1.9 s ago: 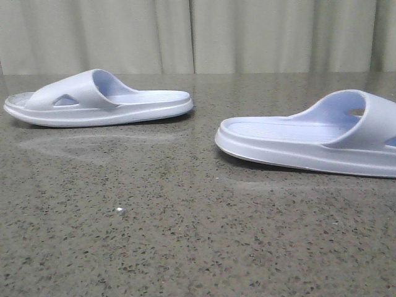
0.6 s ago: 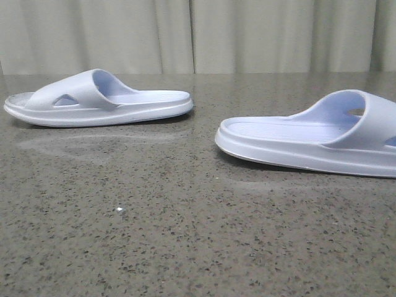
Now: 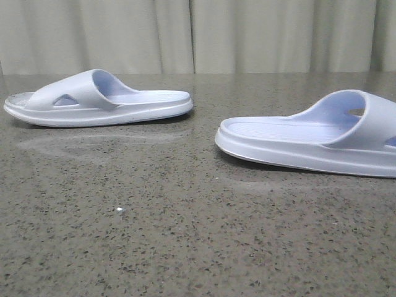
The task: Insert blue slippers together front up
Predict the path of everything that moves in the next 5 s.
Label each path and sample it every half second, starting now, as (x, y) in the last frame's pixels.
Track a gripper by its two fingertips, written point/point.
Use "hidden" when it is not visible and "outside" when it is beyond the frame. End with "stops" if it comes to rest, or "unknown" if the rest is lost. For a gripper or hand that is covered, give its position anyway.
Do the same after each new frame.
left gripper: outside outside outside outside outside outside outside outside (21, 85)/(0, 108) (2, 70)/(0, 102) (28, 97)/(5, 116)

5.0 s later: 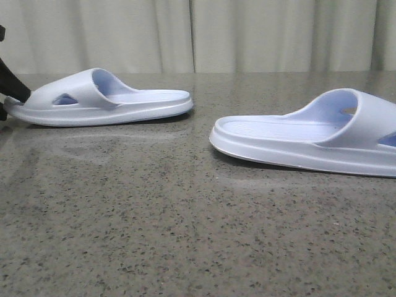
light blue slipper: (98, 103) (101, 103) (97, 93) (93, 83) (99, 48) (106, 41) (113, 58) (120, 76) (117, 78) (114, 77) (106, 73)
light blue slipper: (329, 137) (329, 137) (324, 112) (320, 87) (293, 32) (288, 28) (257, 46) (226, 63) (197, 70) (177, 73) (183, 71)
left gripper: (28, 97)/(5, 116) (30, 100)/(14, 111) (21, 71)/(7, 84) (12, 41)/(0, 56) (5, 12)/(0, 29) (19, 15)/(4, 30) (32, 20)/(17, 34) (46, 25)/(30, 38) (47, 27)/(30, 39) (46, 28)/(29, 40) (33, 23)/(15, 35)
right gripper: outside outside outside outside (393, 15)/(395, 31) (383, 19)/(395, 34) (346, 40)/(361, 52) (309, 61)/(326, 71) (273, 72)/(289, 81) (246, 78)/(261, 87) (252, 62)/(267, 81)

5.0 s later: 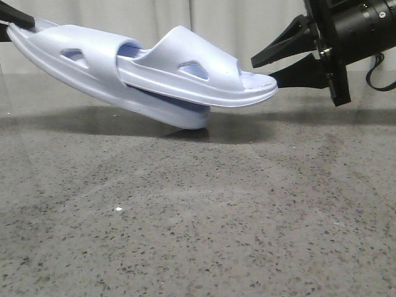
light blue slipper: (106, 73) (119, 82) (132, 91) (131, 110) stops
light blue slipper: (183, 71) (194, 74) (205, 78) (190, 81) stops
left gripper: (33, 23)/(15, 35) (47, 36)/(29, 48) (60, 50)/(43, 60) (61, 59)/(31, 92) (28, 17)/(19, 28) outside outside outside outside outside outside
right gripper: (252, 62)/(267, 81) (278, 49)/(290, 71) (303, 37)/(312, 61) (304, 43)/(315, 66) (343, 32)/(350, 47) outside outside outside outside outside outside

